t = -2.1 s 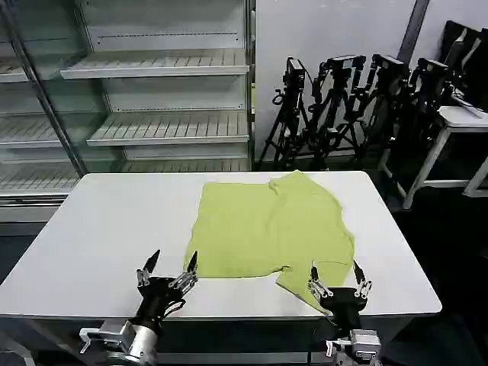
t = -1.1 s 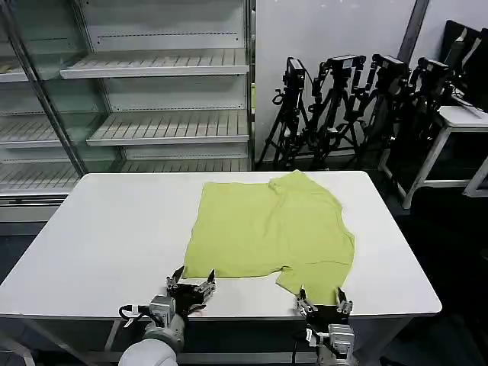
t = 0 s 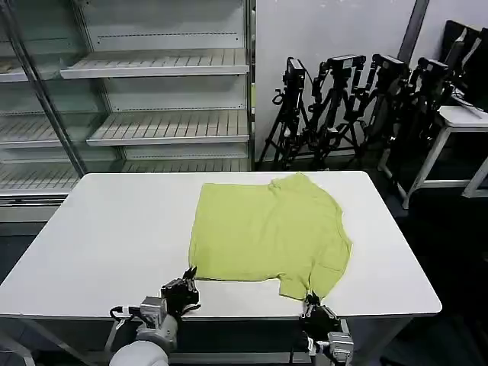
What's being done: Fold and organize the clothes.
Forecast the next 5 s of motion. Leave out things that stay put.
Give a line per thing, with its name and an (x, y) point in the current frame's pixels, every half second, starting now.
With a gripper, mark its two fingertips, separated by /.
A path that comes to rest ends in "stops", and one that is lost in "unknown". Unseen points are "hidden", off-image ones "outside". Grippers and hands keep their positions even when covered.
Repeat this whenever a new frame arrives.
robot's left gripper: (194, 263)/(195, 263) (184, 261)/(185, 261) (182, 256)/(183, 257) (185, 248)/(186, 248) (190, 238)/(191, 238) (186, 233)/(209, 237) (176, 233)/(204, 237) (173, 241)/(201, 245) (182, 241)/(206, 244) (194, 244)/(195, 244) (190, 246)/(192, 246)
robot's right gripper: (310, 282)/(310, 282) (324, 264)/(324, 264) (321, 248)/(321, 248) (315, 231)/(315, 231) (311, 225)/(311, 225) (294, 229)/(319, 224) (299, 234)/(327, 229) (327, 242)/(356, 240) (330, 248)/(358, 248) (338, 253)/(338, 253) (336, 255)/(336, 255)

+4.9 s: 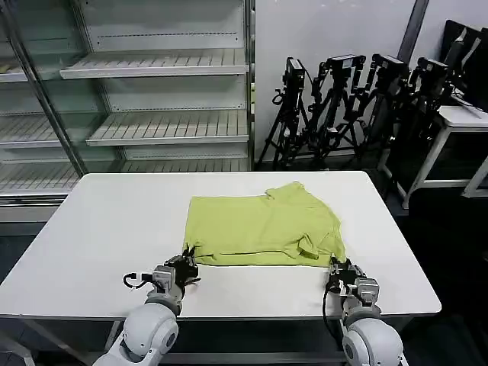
lime green T-shirt: (265, 229) (265, 237) (264, 253) (264, 262) (264, 262) (264, 262) (264, 262) (263, 262) (261, 262) (257, 260) (254, 259)
robot's left gripper: (192, 245)/(193, 246) (187, 250)/(188, 250) (179, 271)/(184, 271) (156, 275)/(187, 280) (148, 262)/(180, 266) (165, 240)/(193, 242) (177, 217)/(203, 218) (179, 217)/(203, 220) (190, 223)/(190, 223) (190, 225)/(191, 225) (190, 219)/(190, 219)
robot's right gripper: (335, 254)/(335, 254) (340, 261)/(340, 261) (348, 280)/(350, 280) (340, 275)/(373, 273) (339, 250)/(373, 249) (309, 218)/(338, 217) (298, 203)/(322, 202) (292, 203)/(315, 202) (296, 205)/(296, 205) (294, 207)/(294, 207) (296, 196)/(296, 196)

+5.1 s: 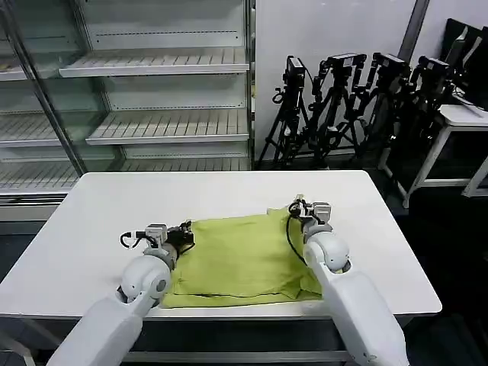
lime green T-shirt: (254, 259) (253, 258) (254, 265) (256, 271) (259, 273) (260, 273) (261, 273) (256, 272) (225, 263) (201, 259) (217, 258)
robot's left gripper: (190, 218)/(190, 218) (188, 215)/(189, 215) (190, 231)/(191, 231) (178, 246)/(204, 252) (171, 249)/(199, 253) (174, 259)/(201, 258) (186, 261)/(187, 261) (185, 256)/(186, 256) (144, 234)/(146, 234) (125, 223)/(127, 223) (174, 216)/(175, 215)
robot's right gripper: (297, 193)/(297, 193) (305, 192)/(305, 192) (316, 216)/(316, 216) (305, 242)/(332, 239) (314, 248)/(343, 245) (317, 258)/(347, 256) (316, 258)/(347, 256) (316, 256)/(347, 254) (318, 254)/(349, 252) (318, 258)/(349, 257) (324, 262)/(355, 262)

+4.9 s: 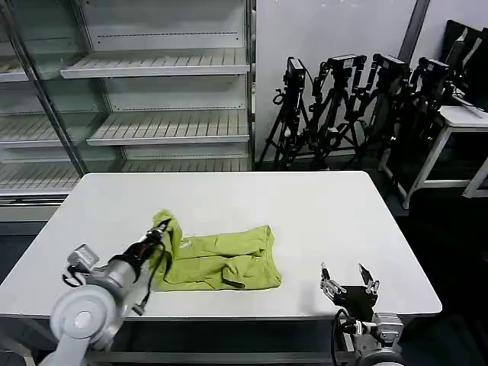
lime green T-shirt: (213, 258) (229, 257) (237, 258) (237, 258) (237, 258) (236, 259) (237, 259) (239, 259) (241, 259) (244, 258) (230, 256)
robot's left gripper: (164, 217)/(165, 216) (208, 219)/(209, 218) (234, 225)/(244, 218) (239, 221)/(259, 210) (199, 224)/(219, 213) (177, 249)/(199, 239) (188, 257)/(208, 245) (196, 255)/(214, 243) (215, 248)/(217, 246) (214, 249)/(215, 248) (202, 242)/(203, 241)
robot's right gripper: (323, 262)/(354, 261) (324, 262)/(355, 263) (324, 265)/(355, 265) (323, 266)/(355, 266) (318, 264)/(349, 263) (320, 263)/(352, 264) (326, 265)/(359, 266) (329, 265)/(363, 267) (333, 265)/(367, 268) stops

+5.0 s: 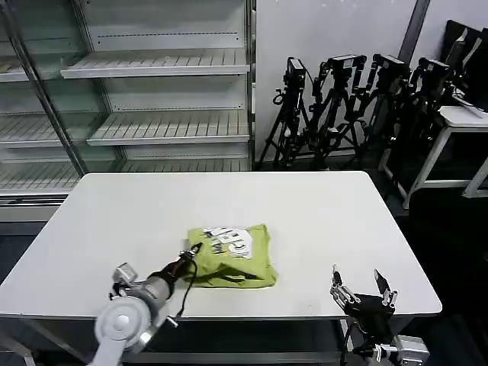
lime green T-shirt: (230, 256) (137, 245) (104, 236) (146, 249) (197, 243) (203, 245) (209, 247) stops
robot's left gripper: (202, 242)/(203, 241) (118, 224)/(120, 223) (97, 204)/(98, 204) (173, 241)/(174, 242) (212, 229)/(237, 236) (238, 221)/(265, 227) (194, 219)/(223, 223) (148, 230)/(178, 228) (120, 244)/(153, 238) (116, 248)/(148, 241) (114, 249)/(146, 241)
robot's right gripper: (335, 264)/(369, 267) (324, 258)/(357, 260) (326, 254)/(359, 256) (335, 257)/(369, 260) (342, 260)/(376, 264) (342, 262)/(377, 266) (331, 260)/(364, 263) (273, 250)/(300, 253) (233, 228)/(254, 235) (237, 226)/(241, 228) (240, 224)/(240, 224)

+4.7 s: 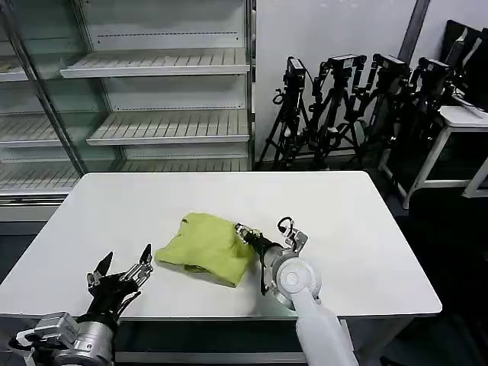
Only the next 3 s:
lime green T-shirt: (212, 248) (210, 246) (213, 237) (217, 232) stops
robot's left gripper: (115, 248)/(147, 241) (114, 249)/(146, 242) (108, 250)/(140, 242) (103, 249)/(136, 241) (101, 246)/(135, 238) (101, 245)/(137, 240) (105, 244)/(142, 241)
robot's right gripper: (239, 226)/(239, 226) (241, 223)/(241, 223) (238, 214)/(238, 214) (231, 194)/(249, 202) (262, 190)/(285, 191) (288, 221)/(318, 217) (308, 245)/(343, 241)

